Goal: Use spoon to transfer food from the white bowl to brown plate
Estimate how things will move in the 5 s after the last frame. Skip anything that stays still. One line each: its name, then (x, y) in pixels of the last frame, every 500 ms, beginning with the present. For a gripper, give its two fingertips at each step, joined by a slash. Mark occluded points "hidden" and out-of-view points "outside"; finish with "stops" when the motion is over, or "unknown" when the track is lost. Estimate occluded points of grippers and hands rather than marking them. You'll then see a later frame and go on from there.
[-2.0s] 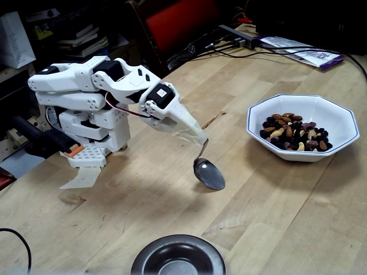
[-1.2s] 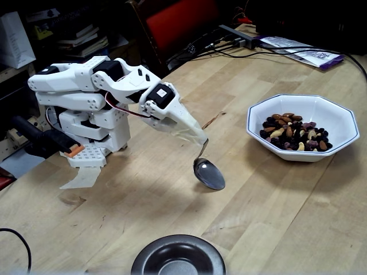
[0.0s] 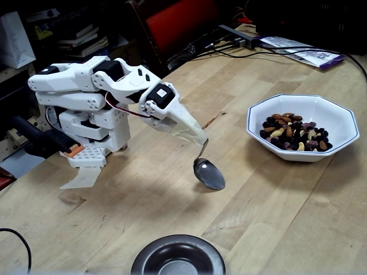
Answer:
gripper: (197, 152)/(198, 152) (207, 140)/(207, 140) (208, 138)/(209, 138) (208, 138)/(209, 138) (208, 138)/(209, 138) (208, 138)/(209, 138) (208, 138)/(209, 138) (208, 138)/(209, 138) (208, 138)/(209, 138) (208, 141)/(208, 140) (208, 141)/(208, 141)

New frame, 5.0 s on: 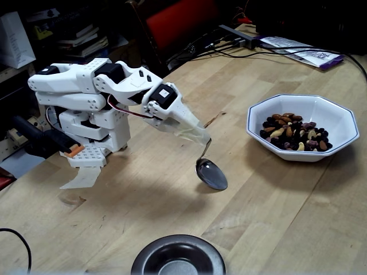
metal spoon: (210, 169) (210, 169) (210, 169) (210, 169) (207, 134) (210, 104) (222, 82) (239, 84) (259, 79) (262, 101) (261, 113)
gripper: (208, 141)/(208, 141) (208, 141)/(208, 141) (208, 141)/(208, 141) (209, 140)/(209, 139) (209, 94)/(209, 93) (195, 49)/(195, 48) (221, 36)/(221, 35) (243, 54)/(244, 54) (265, 28)/(265, 27) (272, 71)/(272, 71) (273, 85)/(274, 84)

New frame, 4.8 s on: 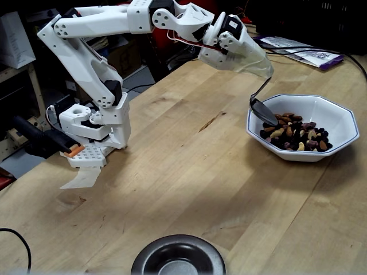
metal spoon: (262, 107) (260, 123) (265, 128) (263, 130) (260, 132) (259, 134) (266, 135) (273, 136) (277, 137) stops
white bowl of trail mix: (302, 128) (302, 128) (302, 128) (297, 129) (293, 130) (289, 131) (290, 131) (291, 131) (294, 131) stops
dark raisin: (283, 140) (283, 140) (284, 144) (279, 145) (274, 146) (271, 147) (276, 147) (281, 147) (285, 147) (288, 148) (288, 148)
gripper: (272, 71)/(272, 71) (273, 93)/(273, 93) (273, 100)/(274, 100) (271, 104)/(272, 103) (258, 119)/(258, 119) (250, 130)/(251, 130) (271, 123)/(271, 123) (274, 122)/(275, 121) (281, 115)/(282, 114) (278, 113)/(279, 112) (281, 106)/(282, 106)

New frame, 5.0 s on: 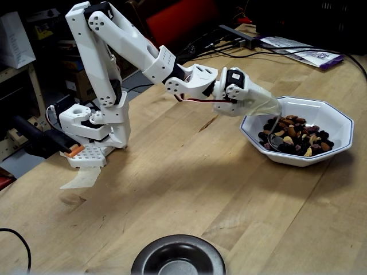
metal spoon: (279, 139) (285, 124) (289, 115) (290, 113) (293, 104) (288, 112) (264, 144) (235, 168) (223, 180) (208, 204) (201, 213)
dark raisin: (288, 148) (295, 134) (298, 125) (299, 123) (304, 114) (300, 123) (276, 159) (246, 185) (233, 197) (215, 222) (207, 230)
gripper: (281, 106)/(282, 106) (285, 77)/(286, 76) (285, 76)/(286, 76) (285, 76)/(286, 76) (280, 54)/(280, 53) (268, 68)/(268, 67) (243, 94)/(242, 93) (211, 114)/(210, 113) (202, 120)/(202, 119) (192, 158)/(191, 157) (191, 159)/(190, 158)

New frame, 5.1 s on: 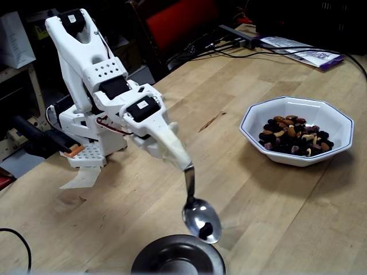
metal spoon: (200, 213) (188, 220) (183, 229) (184, 227) (187, 218) (197, 196) (216, 155) (220, 133) (213, 132) (219, 126) (214, 132)
dark raisin: (206, 231) (193, 238) (191, 250) (191, 259) (193, 265) (194, 268) stops
gripper: (186, 161)/(185, 160) (172, 167)/(171, 166) (173, 192)/(172, 192) (173, 196)/(172, 196) (173, 196)/(172, 196) (166, 148)/(165, 148) (196, 90)/(195, 89) (194, 80)/(193, 79) (202, 90)/(201, 90) (208, 84)/(208, 84) (208, 85)/(207, 85)

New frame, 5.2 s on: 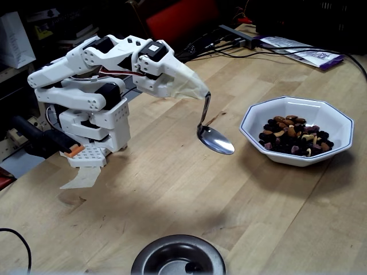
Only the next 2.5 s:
metal spoon: (213, 134) (213, 133) (210, 144) (205, 174) stops
gripper: (208, 85)/(207, 85) (207, 84)/(207, 83) (209, 102)/(209, 102) (209, 136)/(209, 135) stops

